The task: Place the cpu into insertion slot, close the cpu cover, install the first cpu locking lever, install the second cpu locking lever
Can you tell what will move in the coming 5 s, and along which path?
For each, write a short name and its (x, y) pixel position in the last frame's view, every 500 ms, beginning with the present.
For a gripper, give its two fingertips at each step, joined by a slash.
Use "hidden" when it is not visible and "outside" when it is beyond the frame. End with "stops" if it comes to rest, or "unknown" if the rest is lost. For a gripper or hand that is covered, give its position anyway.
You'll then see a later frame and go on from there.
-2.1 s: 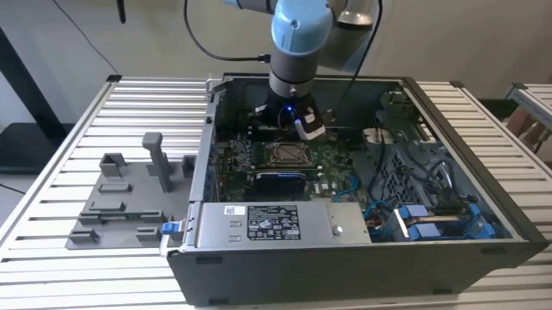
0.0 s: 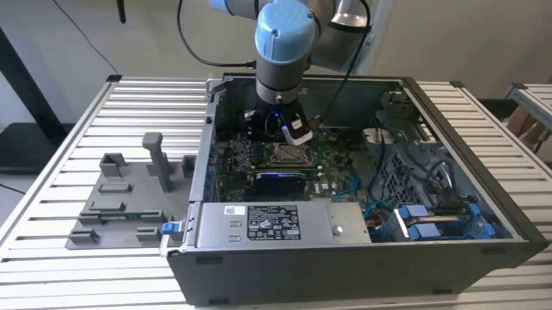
gripper: (271, 139)/(271, 139) (271, 140)/(271, 140) (272, 140)/(272, 140) (273, 140)/(273, 140) (275, 141)/(274, 141) (276, 141)/(275, 141) (276, 140)/(276, 140) (278, 140)/(278, 140) (280, 140)/(279, 140) stops

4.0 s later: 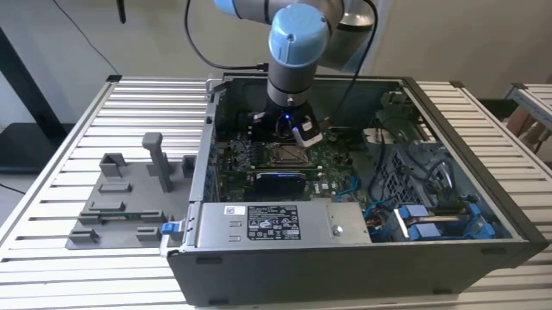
gripper: (280, 140)/(279, 140) (282, 140)/(281, 140) (283, 141)/(282, 141) (285, 141)/(284, 141) (287, 141)/(287, 141) (289, 141)/(289, 141) (290, 141)/(290, 141) (291, 142)/(291, 142) (291, 142)/(291, 142) (291, 140)/(291, 140) (292, 136)/(292, 136)

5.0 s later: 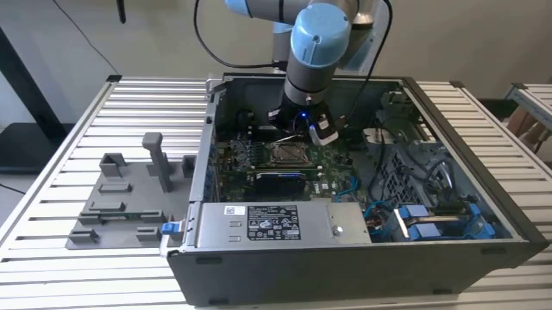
gripper: (292, 136)/(292, 136) (292, 129)/(292, 129) (291, 127)/(291, 127) (285, 126)/(284, 126) (277, 127)/(277, 127) (274, 130)/(274, 130) (273, 132)/(273, 132) (270, 135)/(270, 135) (270, 138)/(270, 138) stops

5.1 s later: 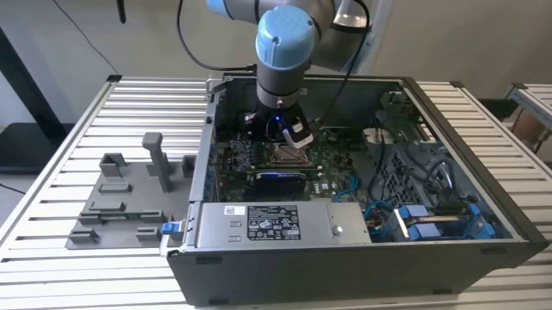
gripper: (272, 140)/(271, 140) (273, 141)/(273, 141) (275, 141)/(275, 141) (277, 141)/(277, 141) (279, 141)/(278, 141) (281, 142)/(280, 142) (282, 142)/(282, 142) (284, 142)/(284, 142) stops

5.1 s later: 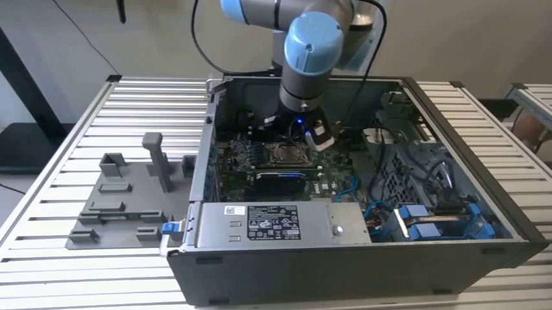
gripper: (289, 143)/(288, 143) (290, 143)/(290, 143) (290, 141)/(290, 141) (290, 140)/(290, 140) (290, 138)/(290, 138) (290, 137)/(290, 137) (291, 135)/(290, 135) (288, 132)/(287, 132) (280, 132)/(280, 132) (276, 134)/(276, 134) (273, 136)/(273, 136)

